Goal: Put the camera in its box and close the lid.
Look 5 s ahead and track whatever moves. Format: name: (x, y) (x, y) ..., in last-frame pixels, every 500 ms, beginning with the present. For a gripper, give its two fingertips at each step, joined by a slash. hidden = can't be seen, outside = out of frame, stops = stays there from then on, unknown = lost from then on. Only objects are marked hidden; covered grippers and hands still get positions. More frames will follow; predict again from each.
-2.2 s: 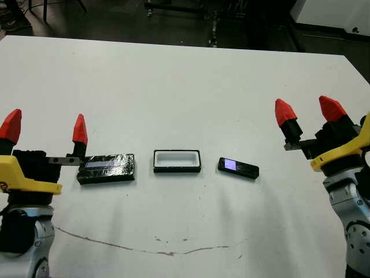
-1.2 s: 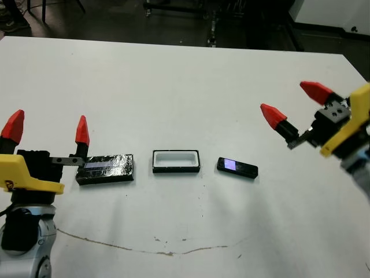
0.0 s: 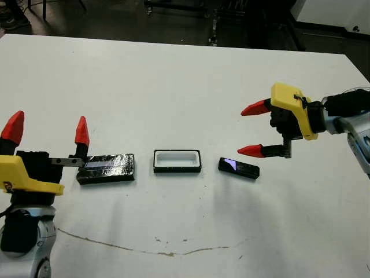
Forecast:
small black camera: (239, 168) (239, 168) (239, 168) (239, 168) (239, 168) (238, 168) (233, 160) (223, 143) (205, 132) (186, 134) (182, 139)
left gripper: (21, 111)/(83, 116) (21, 112)/(82, 116) (20, 112)/(82, 116) (20, 111)/(82, 116) (21, 111)/(82, 115) (23, 111)/(83, 114) (24, 108)/(83, 111) (26, 104)/(84, 108) (27, 103)/(84, 105) stops
right gripper: (237, 151)/(240, 114) (235, 159)/(238, 125) (230, 168)/(232, 134) (230, 178)/(230, 144) (230, 182)/(228, 152) (228, 178)/(227, 157) (222, 166)/(224, 152) (210, 147)/(215, 134) (192, 135)/(199, 122) (174, 137)/(179, 124) (170, 144)/(173, 131)

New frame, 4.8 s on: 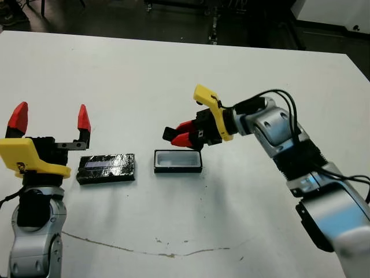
small black camera: (183, 139) (180, 140) (177, 143) (175, 147) (176, 149) (176, 151) (176, 153) (177, 155) (178, 156) stops
right gripper: (171, 143)/(175, 130) (168, 145)/(171, 132) (166, 149)/(168, 136) (164, 153)/(165, 139) (164, 155)/(165, 141) (165, 157)/(166, 143) (165, 159)/(166, 145) (166, 162)/(167, 148) (167, 163)/(168, 149) (168, 164)/(168, 149) (171, 171)/(169, 147)

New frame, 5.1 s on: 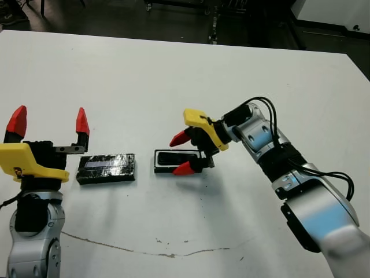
left gripper: (24, 105)/(82, 107) (24, 105)/(82, 107) (24, 107)/(82, 109) (26, 107)/(84, 109) (26, 106)/(84, 108) (26, 106)/(84, 108) (26, 107)/(84, 108) (26, 108)/(84, 109) (26, 108)/(84, 109) (48, 97)/(89, 118) (70, 87)/(93, 126)
right gripper: (172, 173)/(169, 146) (170, 155)/(169, 124) (162, 108)/(174, 78) (168, 125)/(171, 109) (169, 137)/(169, 132) (167, 145)/(167, 143) (164, 154)/(164, 152) (166, 157)/(166, 155) (170, 148)/(170, 145) (198, 121)/(199, 118) (226, 95)/(228, 91)

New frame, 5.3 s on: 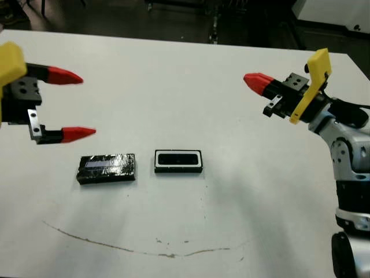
glossy black box lid: (106, 169) (106, 169) (106, 169) (106, 169) (106, 169) (106, 170) (106, 172) (105, 175) (110, 165) (117, 147) (127, 134)
left gripper: (83, 81)/(96, 131) (99, 109)/(95, 154) (112, 143)/(101, 183) (117, 143)/(108, 182) (114, 148)/(105, 186) (111, 152)/(104, 187) (109, 156)/(104, 187) (106, 160)/(105, 187) (108, 152)/(110, 176) (114, 135)/(118, 158) (123, 123)/(129, 145)
right gripper: (243, 79)/(245, 75) (247, 83)/(249, 80) (253, 85)/(255, 81) (253, 91)/(255, 87) (251, 94)/(253, 90) (250, 95)/(252, 92) (251, 96)/(252, 92) stops

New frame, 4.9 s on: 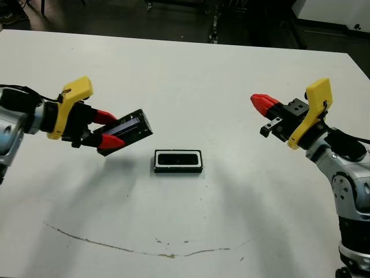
glossy black box lid: (123, 133) (138, 141) (146, 147) (151, 150) (156, 153) (160, 155) (164, 157) (173, 158) (178, 159) (182, 159) (182, 159)
left gripper: (118, 121)/(125, 144) (135, 131)/(139, 151) (142, 136)/(146, 156) (147, 139)/(151, 159) (152, 142)/(155, 163) (156, 144)/(159, 164) (162, 145)/(165, 167) (171, 146)/(173, 169) (176, 146)/(178, 169) (180, 146)/(182, 169) (181, 146)/(182, 169)

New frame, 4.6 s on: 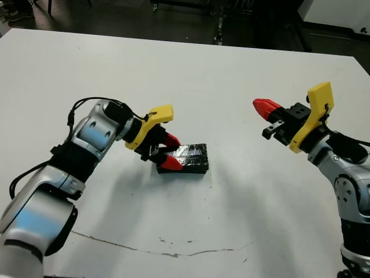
left gripper: (180, 146)/(183, 169) (181, 146)/(182, 169) (183, 147)/(183, 171) (184, 147)/(187, 173) (186, 147)/(192, 176) (209, 150)/(206, 184) (209, 149)/(207, 184) (197, 137)/(201, 171) (189, 120)/(196, 152) (110, 83)/(141, 96) (66, 81)/(94, 85)
right gripper: (253, 103)/(254, 100) (253, 102)/(255, 99) (253, 102)/(255, 98) (253, 102)/(255, 98) (253, 102)/(255, 98) (254, 103)/(256, 100) (254, 104)/(256, 100) (254, 103)/(256, 100) (254, 104)/(256, 100) (260, 100)/(263, 96) (274, 97)/(278, 95)

